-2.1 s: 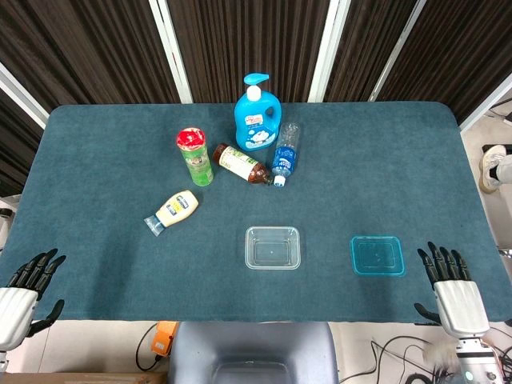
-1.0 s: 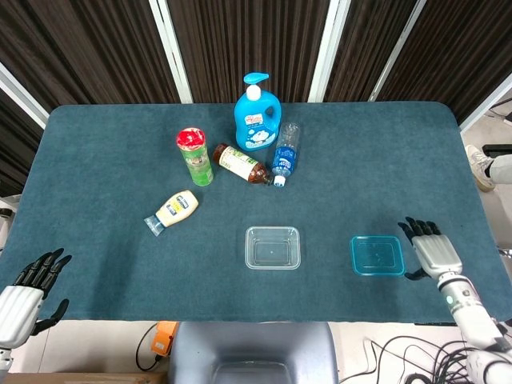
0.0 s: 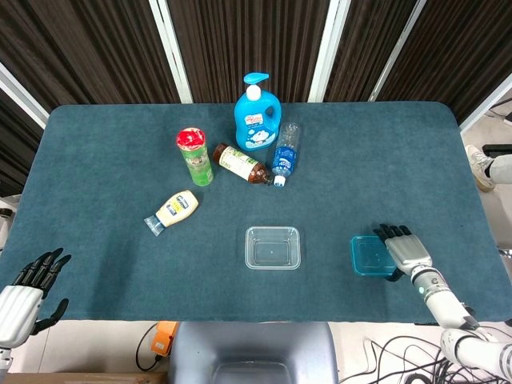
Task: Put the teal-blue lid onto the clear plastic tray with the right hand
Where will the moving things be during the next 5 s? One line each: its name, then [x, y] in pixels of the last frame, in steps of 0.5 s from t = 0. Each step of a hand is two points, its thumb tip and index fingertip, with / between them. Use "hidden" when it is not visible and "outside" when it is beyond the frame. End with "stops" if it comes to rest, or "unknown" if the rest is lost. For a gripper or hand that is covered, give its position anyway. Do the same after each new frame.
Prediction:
teal-blue lid: [377, 255] [377, 255] [377, 254] [372, 248] [369, 240] [342, 230] [303, 237] [280, 247] [278, 247] stops
right robot hand: [386, 278]/[374, 230] [384, 278]/[372, 232] [382, 277]/[371, 232] [380, 271]/[369, 226] [375, 263]/[366, 217] [346, 257]/[339, 205] [309, 264]/[301, 212] [287, 273]/[279, 222] [285, 272]/[277, 223] stops

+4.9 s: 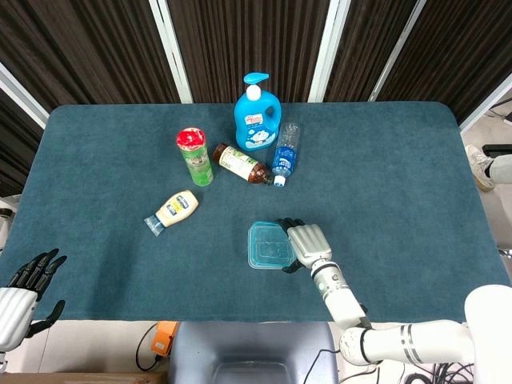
right robot hand: [283, 270]/[276, 221] [281, 270]/[274, 222] [280, 271]/[272, 224] [280, 273]/[271, 226] [281, 276]/[270, 228] [286, 279]/[272, 229] [293, 276]/[276, 231] [279, 276]/[267, 255] [270, 275]/[262, 257] [266, 270]/[262, 256] [267, 268]/[264, 256]

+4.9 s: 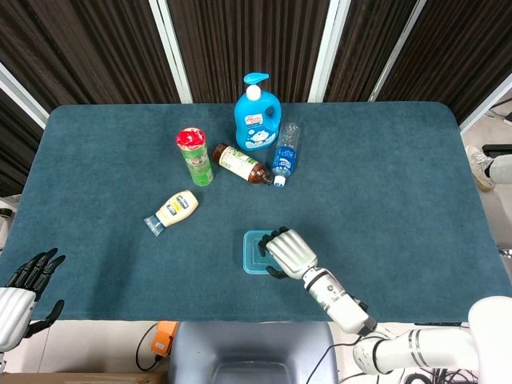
right robot hand: [267, 268]/[263, 255] [268, 270]/[265, 257] [269, 270]/[265, 257] [271, 269]/[267, 257] [272, 268]/[267, 256] [272, 268]/[266, 255] [264, 270]/[257, 256] [258, 278]/[251, 264] [260, 278]/[252, 265] [261, 277]/[254, 263] [265, 269]/[258, 254]

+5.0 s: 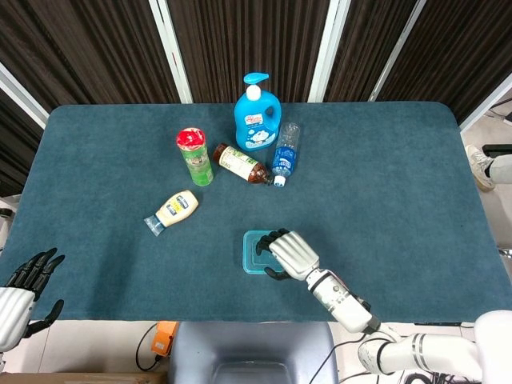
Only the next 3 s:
right robot hand: [265, 269]/[258, 254] [260, 263]/[254, 249] [258, 263]/[252, 248] [257, 263]/[252, 248] [258, 262]/[252, 249] [258, 260]/[252, 249] [270, 253]/[262, 234]

